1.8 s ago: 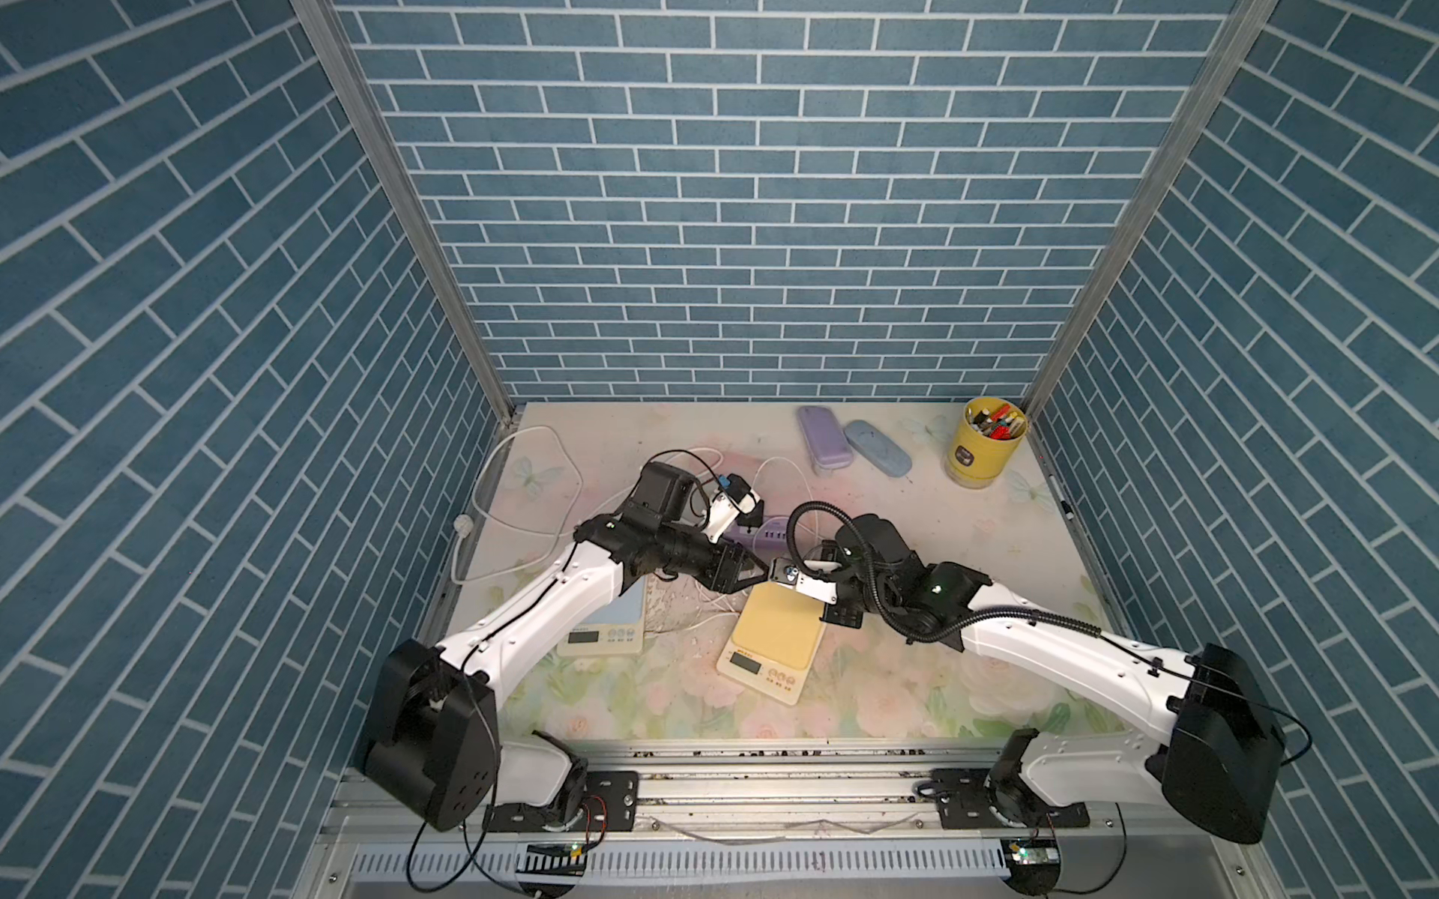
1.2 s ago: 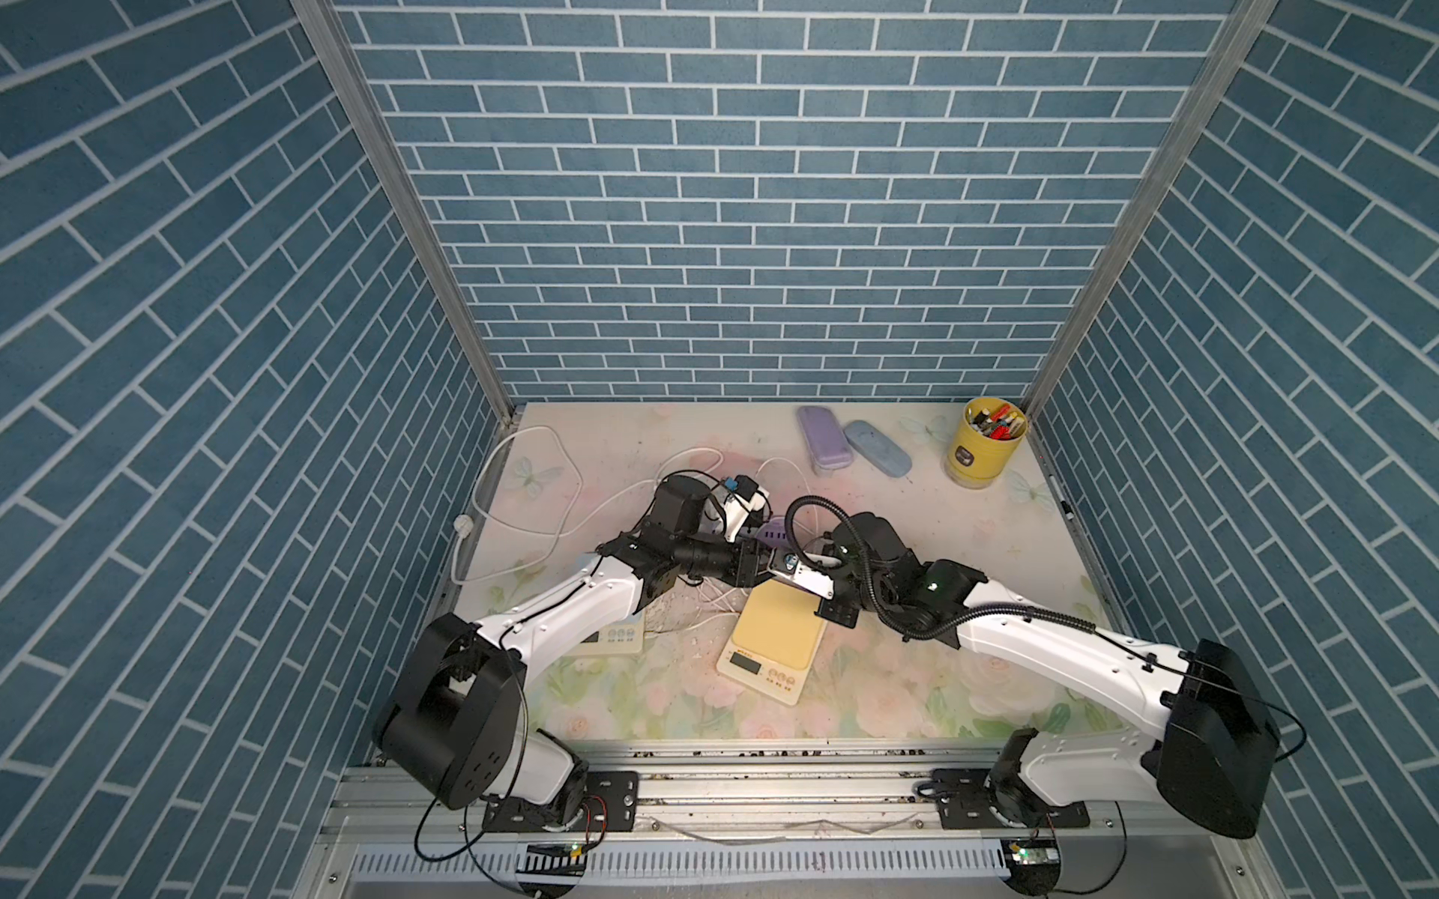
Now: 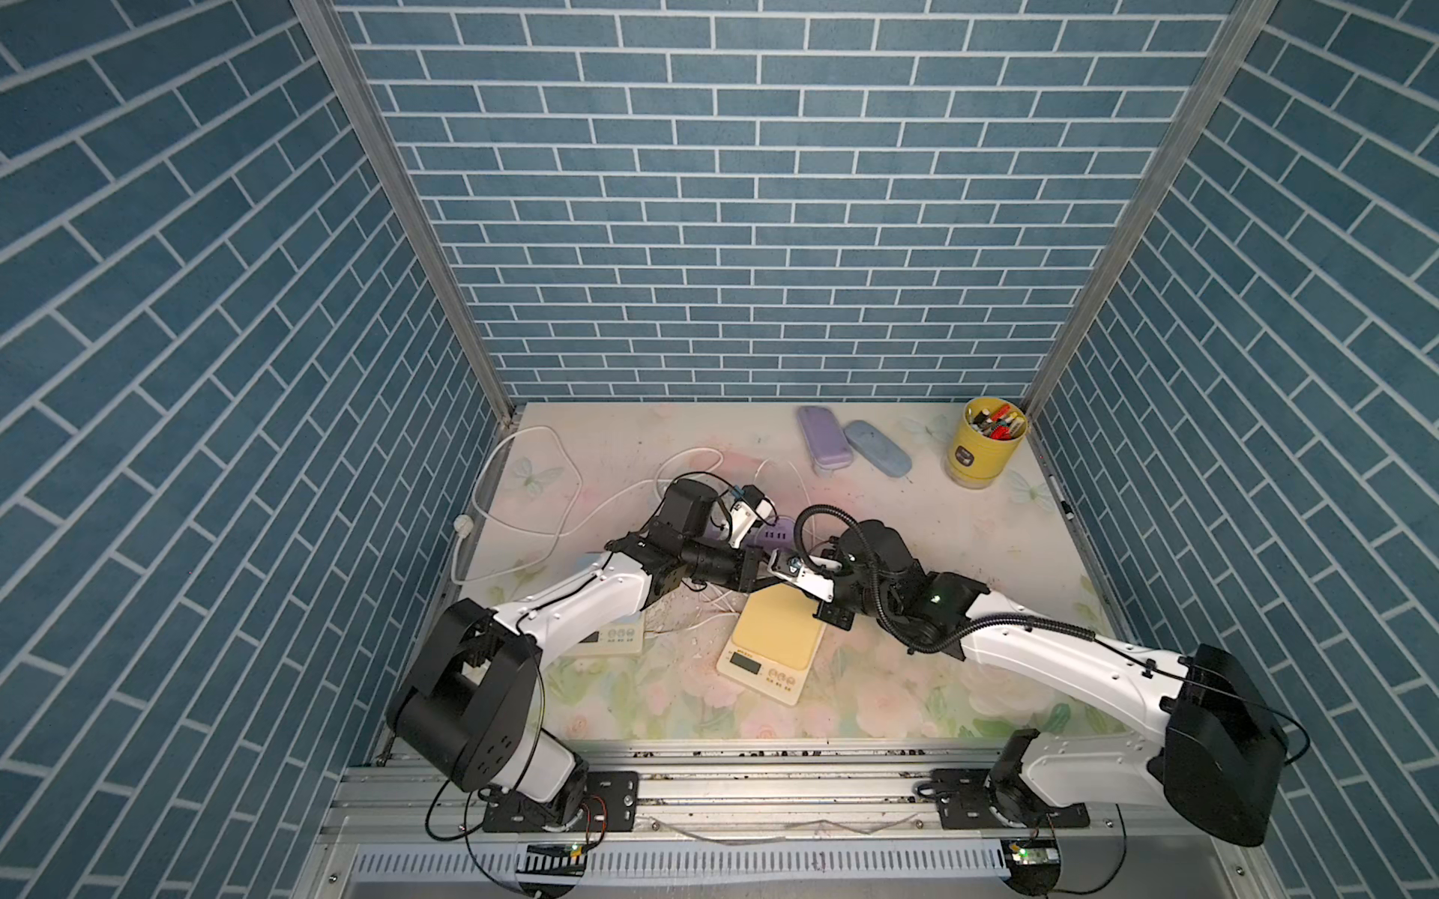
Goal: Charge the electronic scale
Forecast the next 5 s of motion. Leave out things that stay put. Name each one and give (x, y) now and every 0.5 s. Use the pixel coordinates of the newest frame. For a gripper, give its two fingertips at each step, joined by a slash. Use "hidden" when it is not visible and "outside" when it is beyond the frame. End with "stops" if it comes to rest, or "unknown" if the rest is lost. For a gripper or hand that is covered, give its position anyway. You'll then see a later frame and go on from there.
robot's left gripper: (787, 575)/(789, 575) (782, 576)/(792, 578) (739, 586)/(760, 591) (708, 630)/(732, 637) (732, 615)/(756, 631) (734, 616)/(757, 633) (733, 606)/(757, 621) (758, 579)/(773, 580) (782, 574)/(788, 573) stops
robot's right gripper: (795, 582)/(796, 576) (795, 584)/(796, 580) (829, 622)/(831, 619) (833, 678)/(834, 678) (843, 632)/(854, 611) (842, 633)/(844, 612) (835, 613)/(836, 612) (829, 599)/(830, 598) (828, 605)/(828, 603) (823, 600)/(823, 599) (801, 596)/(805, 580)

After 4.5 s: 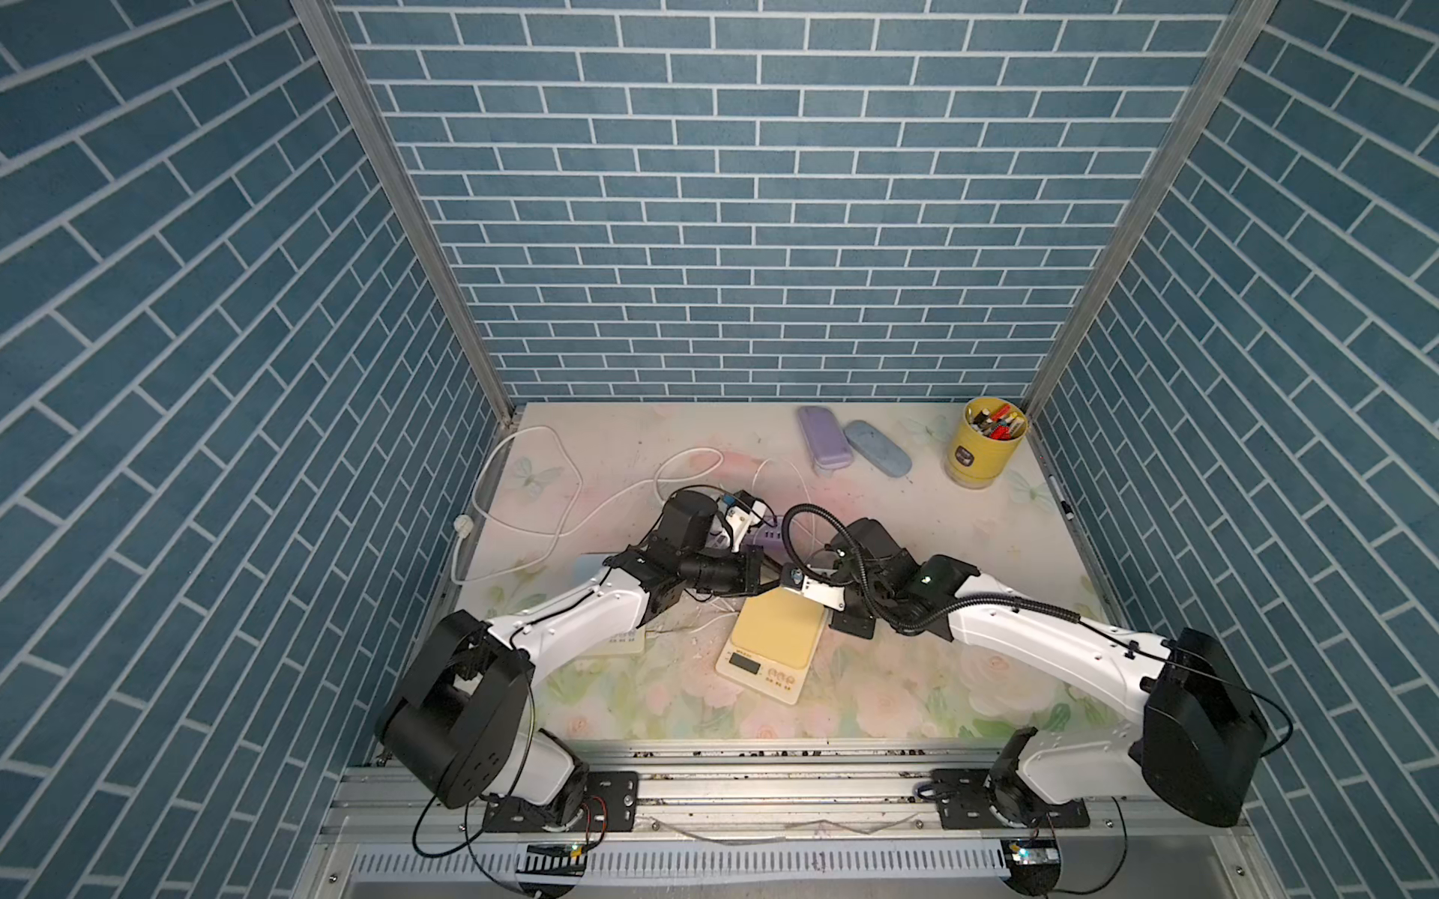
white charging cable: (755, 553) (755, 553) (755, 553) (761, 554) (792, 566) stops
robot's left gripper: (789, 577)/(791, 576) (788, 579)/(790, 579) (789, 580)/(790, 580) (752, 583)/(776, 587) (716, 629)/(743, 635) (709, 638)/(736, 644) (713, 639)/(741, 645) (719, 641)/(746, 647) stops
robot's right gripper: (823, 600)/(823, 599) (801, 596)/(805, 580) (790, 592)/(791, 587) (818, 614)/(820, 609) (824, 684)/(826, 679) (820, 704)/(822, 699) (823, 716)/(825, 711) (819, 711)/(821, 706) stops

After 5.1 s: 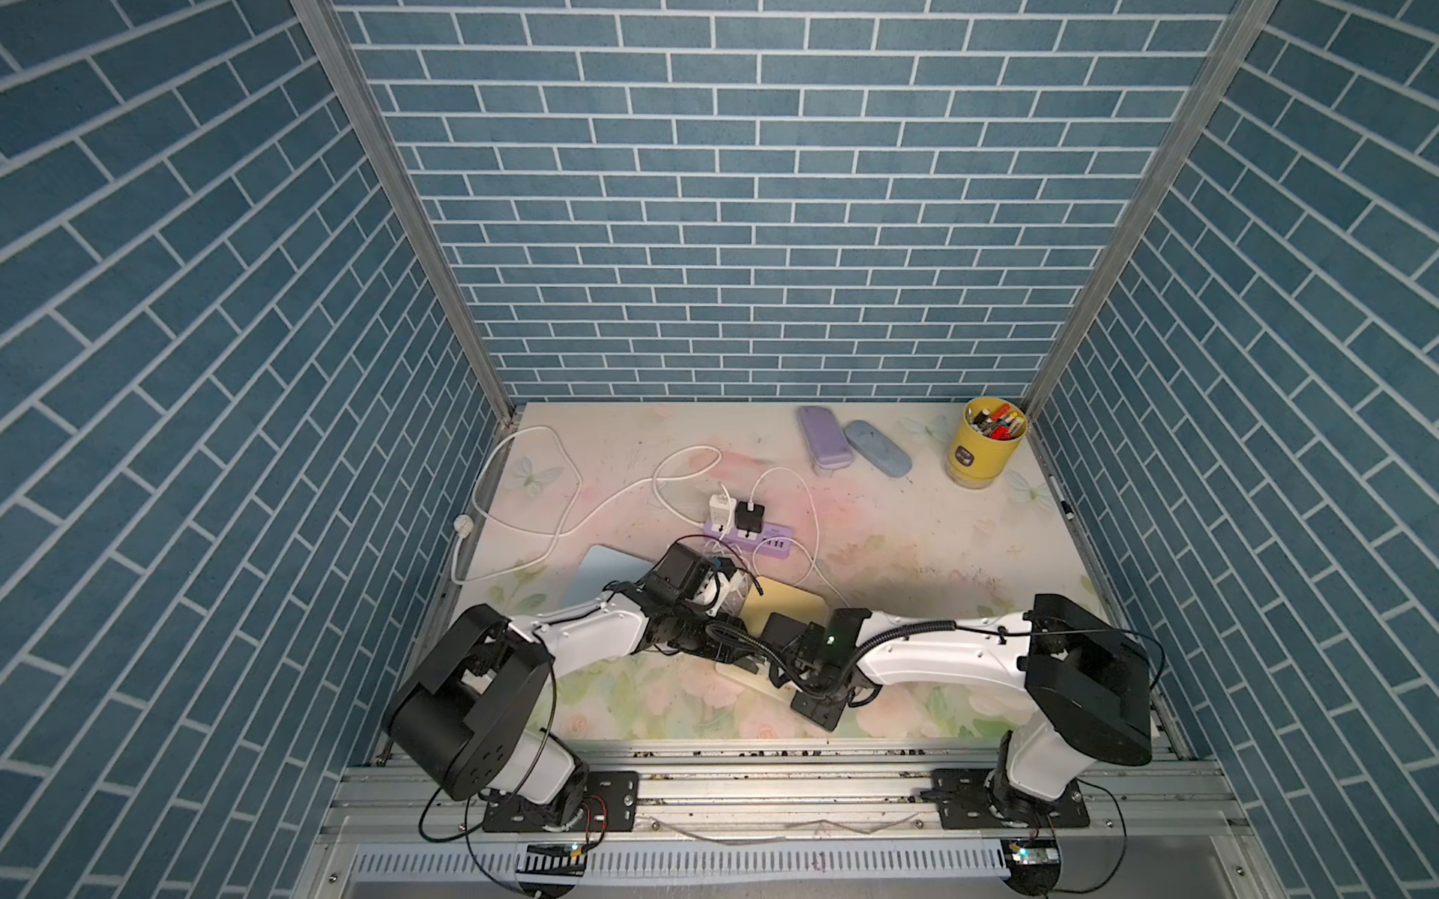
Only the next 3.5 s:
robot's left gripper: (727, 645)/(752, 651) (737, 638)/(761, 645) (733, 640)/(760, 648) (740, 602)/(770, 616) (621, 485)/(681, 504) (554, 538)/(610, 541) (570, 533)/(623, 536) (569, 529)/(623, 532)
robot's right gripper: (817, 702)/(819, 698) (820, 698)/(822, 694) (822, 690)/(826, 682) (828, 659)/(839, 643) (898, 550)/(958, 529) (970, 553)/(1030, 559) (967, 537)/(1023, 546) (968, 533)/(1024, 543)

